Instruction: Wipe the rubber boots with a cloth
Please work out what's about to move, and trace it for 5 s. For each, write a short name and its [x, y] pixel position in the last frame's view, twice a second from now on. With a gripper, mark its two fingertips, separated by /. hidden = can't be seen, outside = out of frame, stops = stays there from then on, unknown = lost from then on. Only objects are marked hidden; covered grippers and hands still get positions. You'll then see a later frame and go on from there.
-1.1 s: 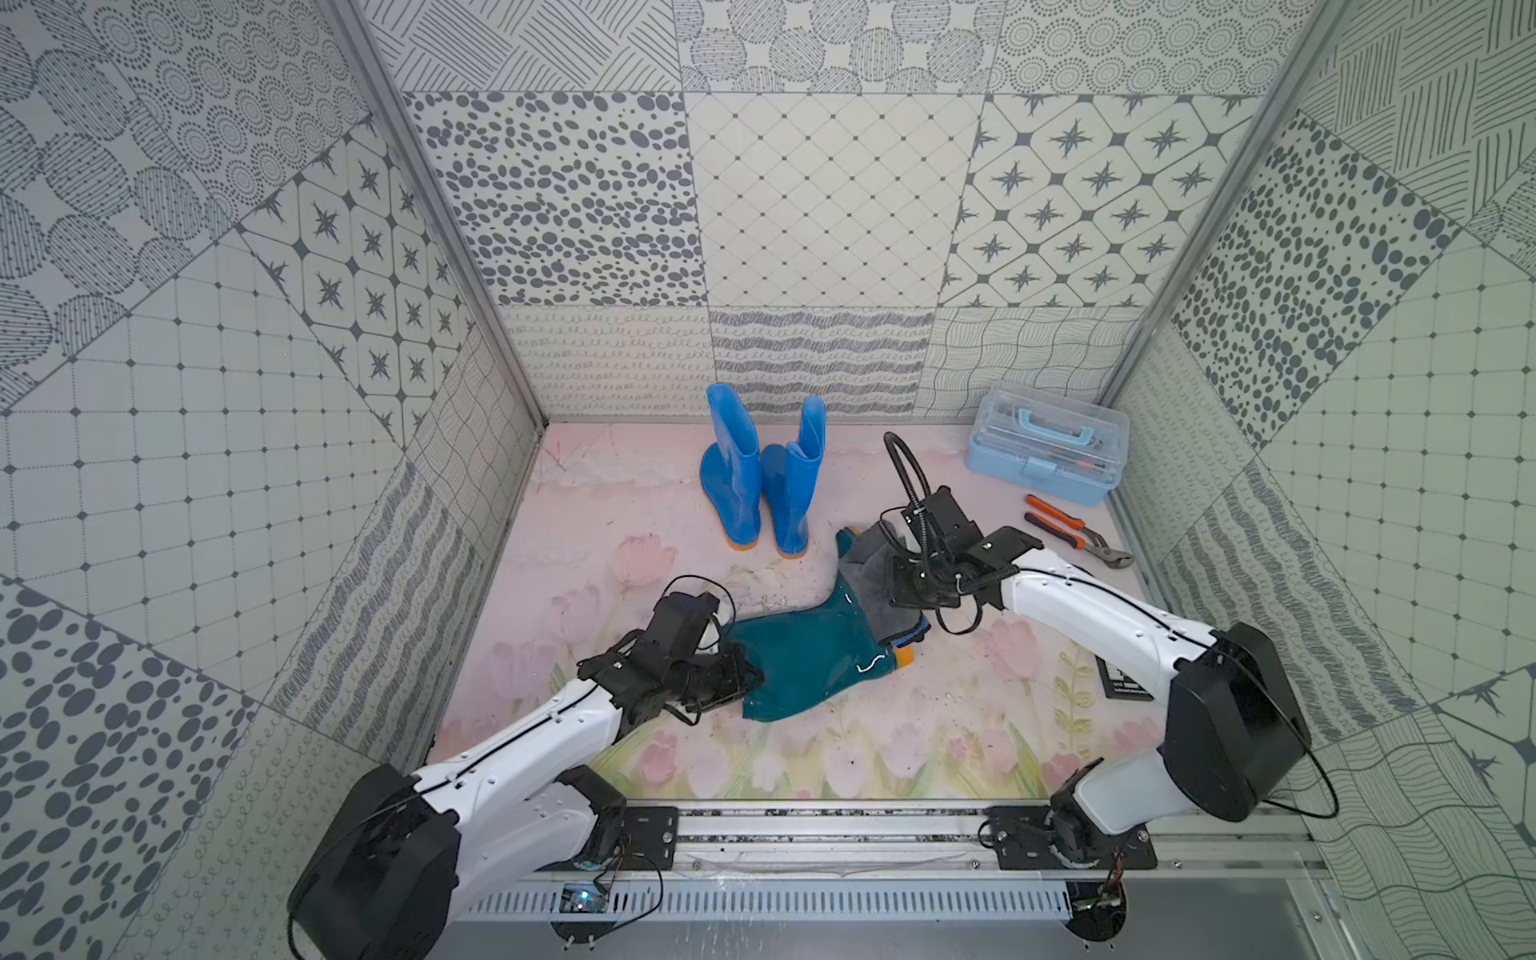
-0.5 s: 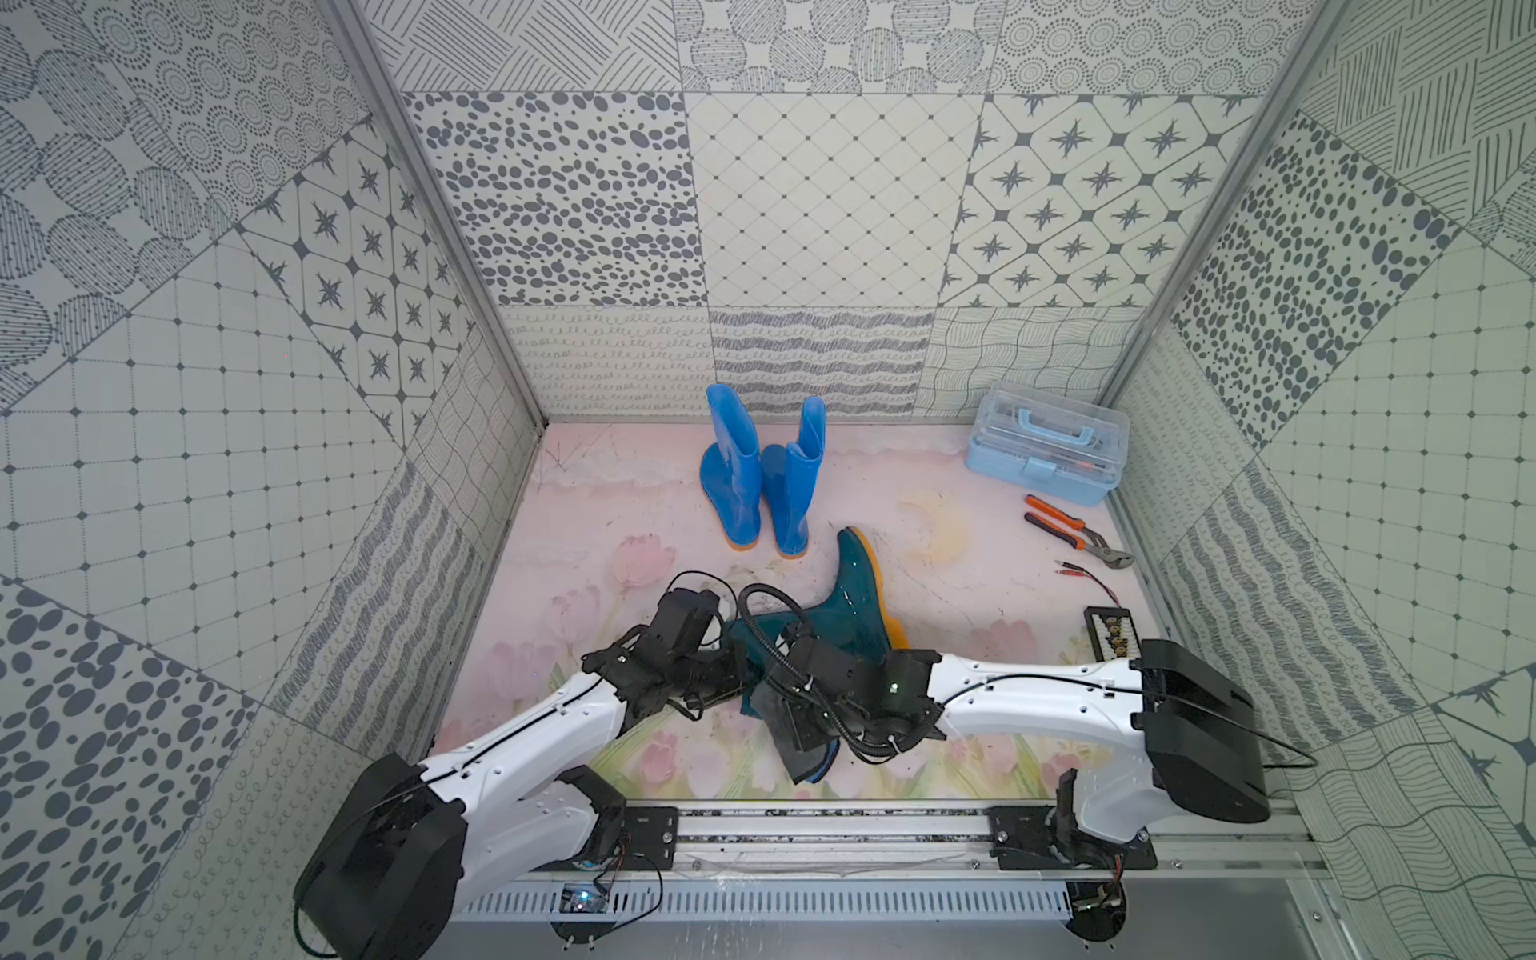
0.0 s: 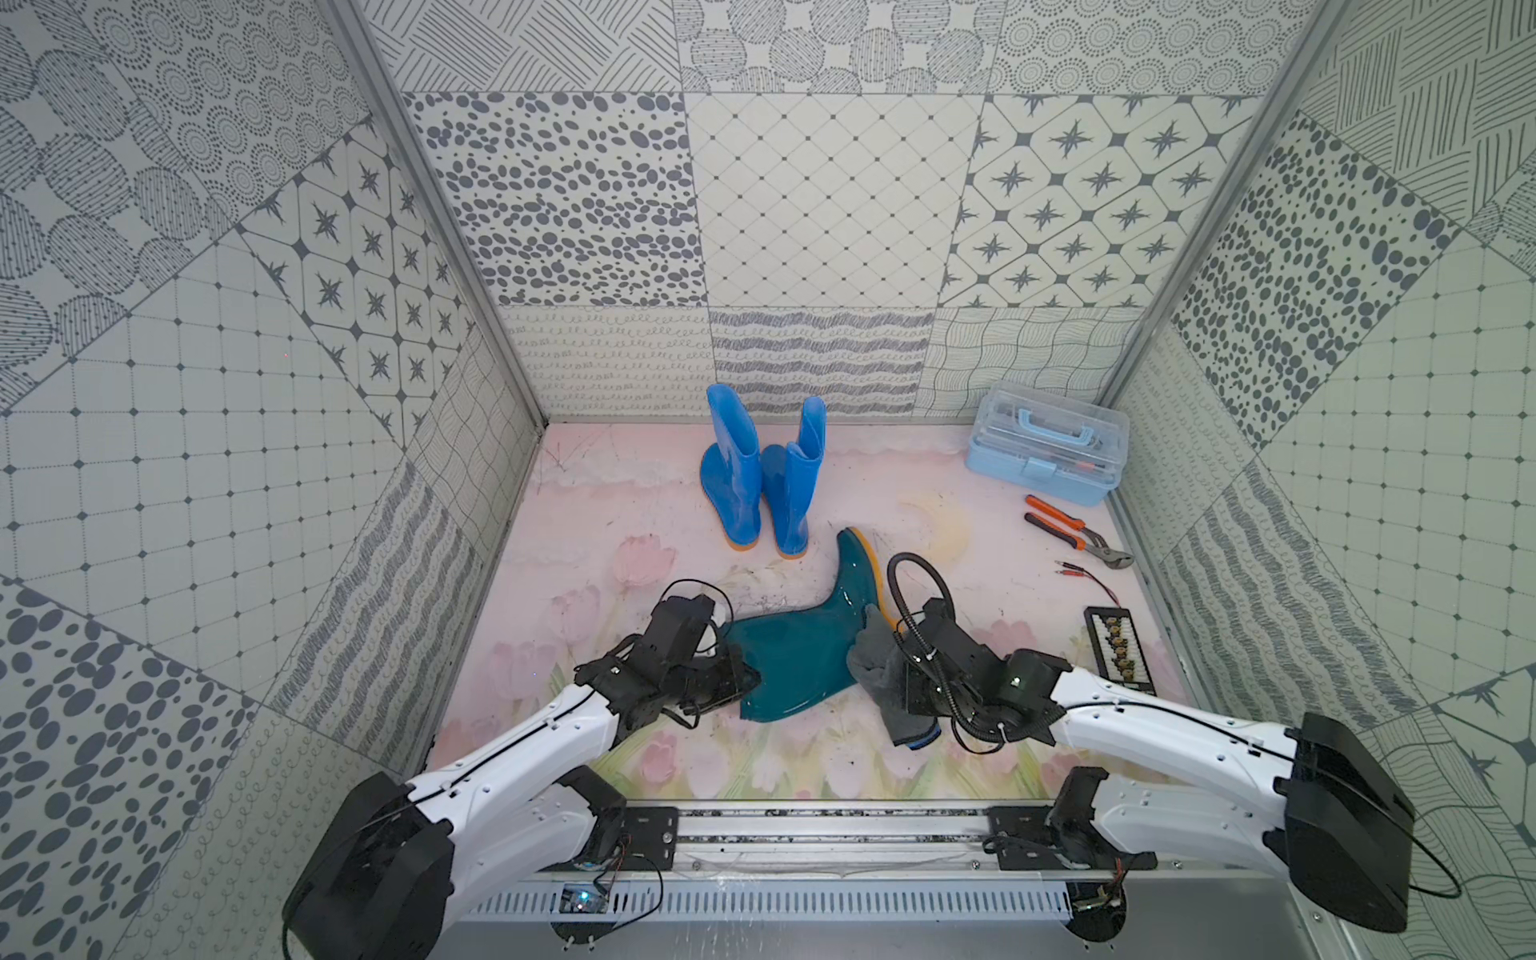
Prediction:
teal rubber boot: [818, 638] [823, 638] [818, 641] [825, 643] [829, 642] [835, 638] [840, 636] [859, 609] [888, 564] [882, 543] [889, 524]
gray cloth: [893, 686] [782, 742] [886, 672] [784, 699] [803, 664] [858, 615] [838, 619] [870, 625] [981, 607] [991, 670] [991, 670]
robot's left gripper: [757, 680]/[758, 679] [756, 681]/[758, 681] [758, 685]/[760, 685] [757, 693]/[758, 692] [770, 684]/[772, 683] [767, 680]/[769, 679] [780, 669]/[782, 669] [833, 608]/[835, 608] [890, 545]/[891, 545] [920, 498]/[922, 498] [911, 493]/[913, 493]
robot's right gripper: [903, 685]/[908, 686] [766, 726]/[771, 725] [893, 677]/[898, 678] [752, 689]/[757, 687] [875, 647]/[879, 648] [832, 636]/[836, 637] [831, 637]/[836, 637] [961, 576]/[965, 578] [1011, 584]/[1017, 586] [982, 613]/[1033, 636] [944, 597]/[975, 612]

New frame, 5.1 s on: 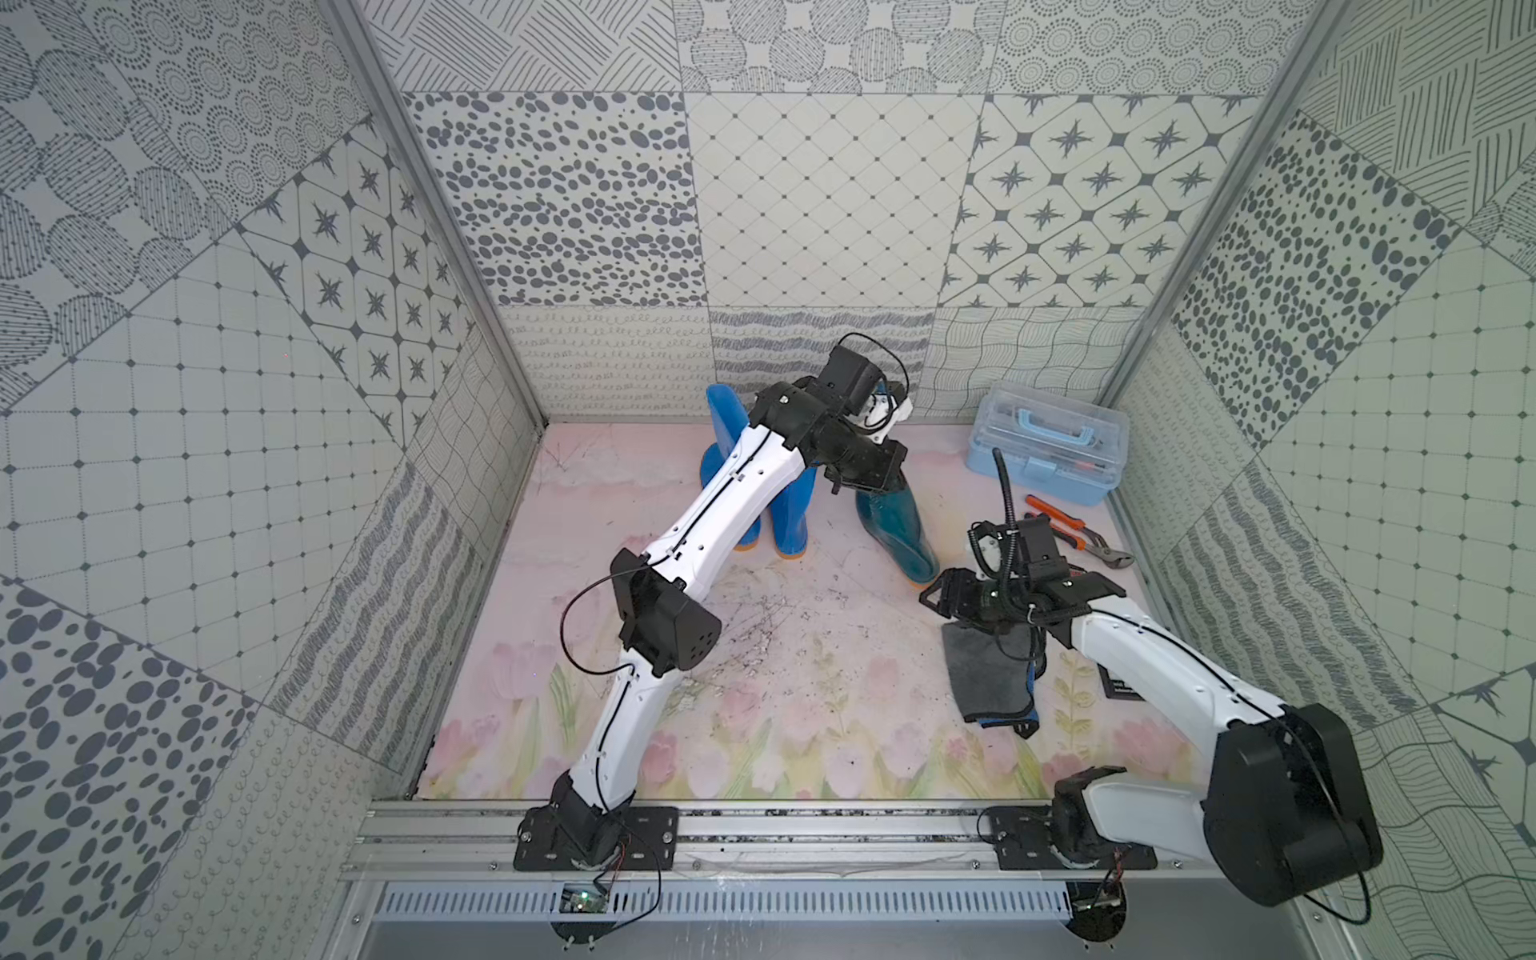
robot's left gripper: [905, 486]/[907, 487] [892, 467]/[894, 468] [887, 476]/[889, 477] [889, 466]/[908, 481] [894, 442]/[927, 470] [865, 400]/[913, 441] [647, 460]/[713, 489] [595, 606]/[655, 611] [612, 586]/[668, 590] [601, 566]/[657, 565] [604, 558]/[659, 557]
robot's right gripper: [920, 598]/[947, 609] [885, 568]/[909, 575] [918, 566]/[944, 571] [902, 582]/[926, 588] [920, 565]/[952, 572] [982, 535]/[1037, 550] [1027, 547]/[1091, 562] [1000, 550]/[1059, 559] [988, 550]/[1044, 555] stops

